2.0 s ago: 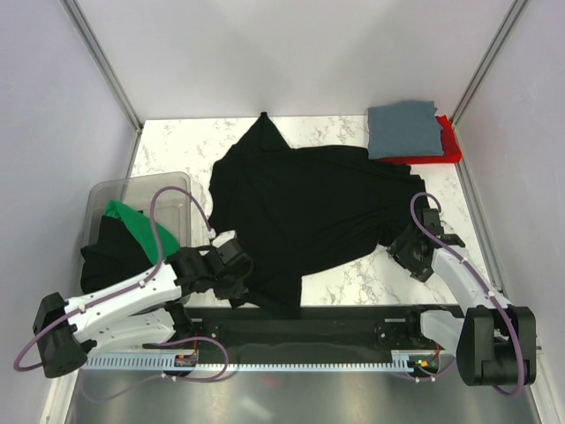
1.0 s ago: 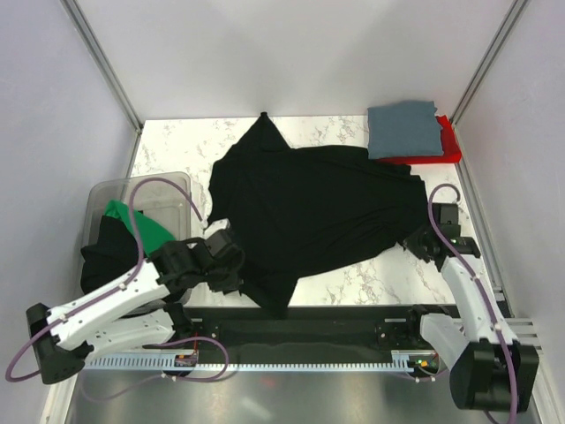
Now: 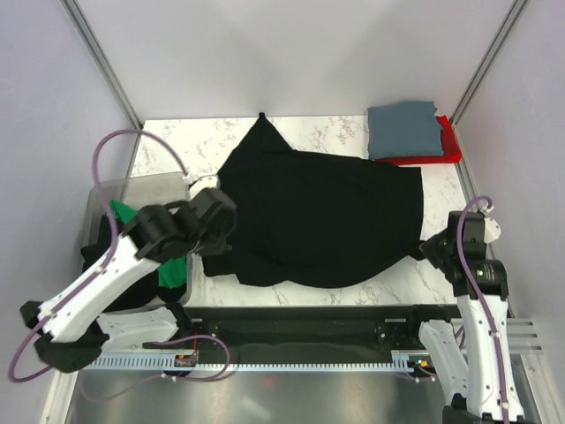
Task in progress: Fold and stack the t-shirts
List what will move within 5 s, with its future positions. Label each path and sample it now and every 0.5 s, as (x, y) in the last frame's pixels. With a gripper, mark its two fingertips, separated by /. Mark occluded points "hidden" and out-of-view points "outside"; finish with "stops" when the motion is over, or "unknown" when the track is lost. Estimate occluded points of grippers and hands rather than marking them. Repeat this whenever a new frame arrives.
black t-shirt with blue star print: (309, 213) (308, 206) (306, 200) stops
clear plastic bin: (135, 245) (135, 245) (135, 245) (135, 245) (134, 245) (129, 245) (144, 235) (143, 235) (141, 235) (130, 232) (133, 232)
green t-shirt: (152, 242) (152, 242) (152, 242) (152, 242) (150, 242) (146, 243) (164, 236) (164, 234) (163, 233) (154, 231) (155, 231)
crumpled black garment: (121, 266) (121, 266) (121, 266) (121, 266) (119, 266) (113, 263) (127, 251) (127, 249) (127, 248) (117, 246) (119, 246)
robot's left gripper: (224, 243)/(224, 243) (223, 191)/(223, 191) (236, 172)/(239, 172) (210, 209)/(235, 204) (211, 266)/(234, 255) (182, 243)/(198, 226) (205, 248)/(226, 237) (185, 243)/(205, 226) (211, 220)/(231, 210) (195, 239)/(211, 225) (204, 250)/(222, 239)
robot's right gripper: (423, 246)/(423, 246) (417, 226)/(417, 226) (416, 213)/(416, 214) (407, 219)/(426, 240) (400, 240)/(417, 260) (431, 232)/(451, 254) (416, 207)/(442, 226) (395, 233)/(417, 250) (393, 229)/(415, 246) (393, 230)/(416, 248) (406, 240)/(425, 260)

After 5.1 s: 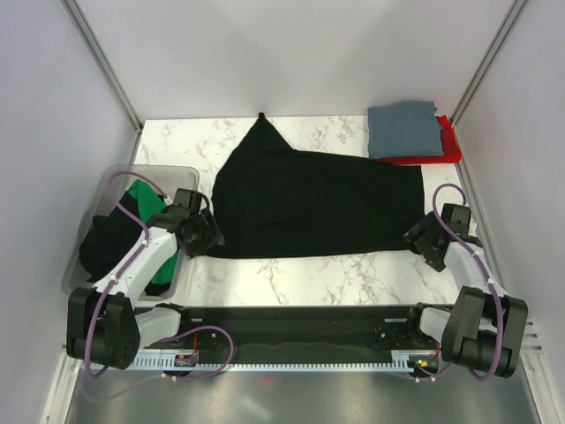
black t-shirt with blue star print: (308, 200) (308, 200) (309, 195) (313, 176) (305, 214) (303, 231) (304, 234) stops
robot's left gripper: (204, 252)/(222, 242) (206, 258)/(224, 248) (215, 245)/(215, 245) (218, 193)/(218, 193) (213, 255)/(213, 255) (210, 280)/(220, 267) (202, 202)/(221, 186) (233, 144)/(249, 135) (239, 146)/(252, 138) (251, 146)/(251, 146) (246, 148)/(246, 148)
robot's right gripper: (406, 239)/(425, 260) (407, 229)/(425, 248) (414, 239)/(414, 239) (430, 169)/(430, 169) (425, 230)/(425, 230) (423, 238)/(438, 265) (438, 189)/(457, 215) (396, 180)/(421, 195) (389, 185)/(414, 198) (389, 193)/(415, 207) (400, 185)/(422, 195)

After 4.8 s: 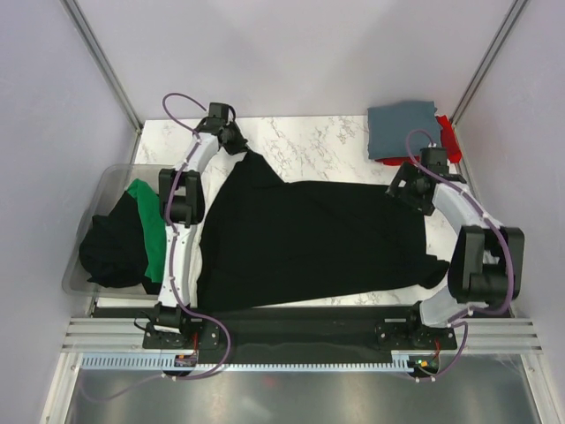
black t-shirt with blue star print: (305, 238) (305, 238) (305, 237) (304, 227) (304, 220) (305, 232) stops
robot's left gripper: (249, 149)/(249, 149) (245, 140)/(245, 140) (245, 143)/(245, 143) (233, 108)/(233, 108) (230, 137)/(230, 137) (222, 202)/(222, 202) (219, 255)/(233, 243) (237, 249)/(253, 239) (253, 227)/(267, 219) (281, 167)/(299, 160) (216, 182)/(246, 176)
robot's right gripper: (390, 195)/(414, 209) (409, 180)/(427, 188) (414, 186)/(417, 187) (410, 164)/(410, 164) (414, 159)/(414, 159) (430, 188)/(430, 188) (415, 196)/(435, 212) (355, 204)/(376, 212) (345, 229)/(367, 238) (287, 241)/(312, 246) (269, 193)/(294, 191)

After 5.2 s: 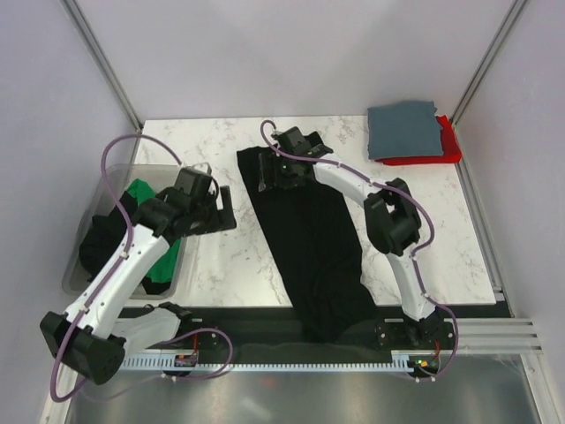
black t-shirt with blue star print: (309, 235) (308, 213) (310, 199) (310, 199) (310, 199) (310, 199) (313, 200) (313, 201) (306, 203) (306, 189) (306, 180)
robot's left gripper: (205, 227)/(234, 222) (200, 240)/(228, 235) (213, 246)/(234, 240) (241, 266)/(258, 259) (249, 270)/(266, 263) (255, 271)/(270, 265) (274, 274)/(287, 270) (278, 273)/(278, 273) (265, 292)/(265, 292) (273, 225)/(273, 225) (272, 189)/(272, 189)
robot's right gripper: (262, 189)/(284, 187) (277, 150)/(295, 155) (278, 134)/(296, 142) (314, 190)/(338, 196) (332, 270)/(348, 275) (338, 283)/(339, 283) (348, 283)/(348, 283) (352, 282)/(352, 282) (347, 281)/(347, 281) (347, 228)/(347, 228) (353, 186)/(353, 186)

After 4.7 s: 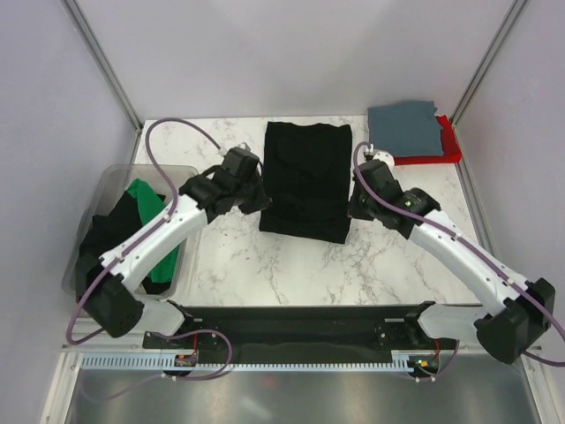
robot's left gripper: (271, 204)/(271, 204) (273, 185)/(273, 185) (267, 170)/(281, 163) (255, 181)/(269, 173) (269, 221)/(281, 216) (268, 230)/(277, 226) (268, 229)/(279, 225) (250, 224)/(273, 216) (244, 228)/(268, 218) (247, 230)/(269, 221) (257, 230)/(270, 224)
robot's right gripper: (351, 208)/(351, 208) (350, 185)/(350, 185) (338, 156)/(356, 160) (345, 189)/(362, 194) (291, 201)/(307, 201) (287, 191)/(304, 190) (287, 148)/(307, 145) (324, 172)/(348, 173) (337, 233)/(354, 238) (340, 235)/(342, 235) (339, 234)/(339, 234)

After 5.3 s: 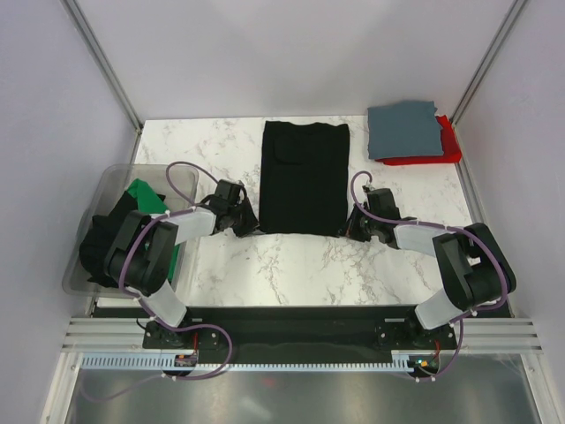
black t-shirt with blue star print: (304, 178) (303, 191) (300, 227) (301, 229) (297, 220) (294, 213) (294, 213) (293, 213) (304, 201) (341, 165) (375, 135)
robot's left gripper: (264, 231)/(264, 231) (260, 234)/(260, 234) (252, 254)/(252, 254) (253, 216)/(253, 216) (249, 185)/(249, 185) (249, 184)/(267, 171) (222, 183)/(244, 172) (196, 237)/(221, 228) (204, 246)/(228, 240) stops
robot's right gripper: (338, 234)/(338, 234) (349, 237)/(349, 237) (361, 252)/(361, 252) (359, 215)/(359, 215) (344, 185)/(344, 185) (331, 173)/(356, 178) (332, 198)/(354, 205) (333, 199)/(341, 203) (337, 181)/(337, 181) (363, 135)/(363, 135) (389, 103)/(389, 103)

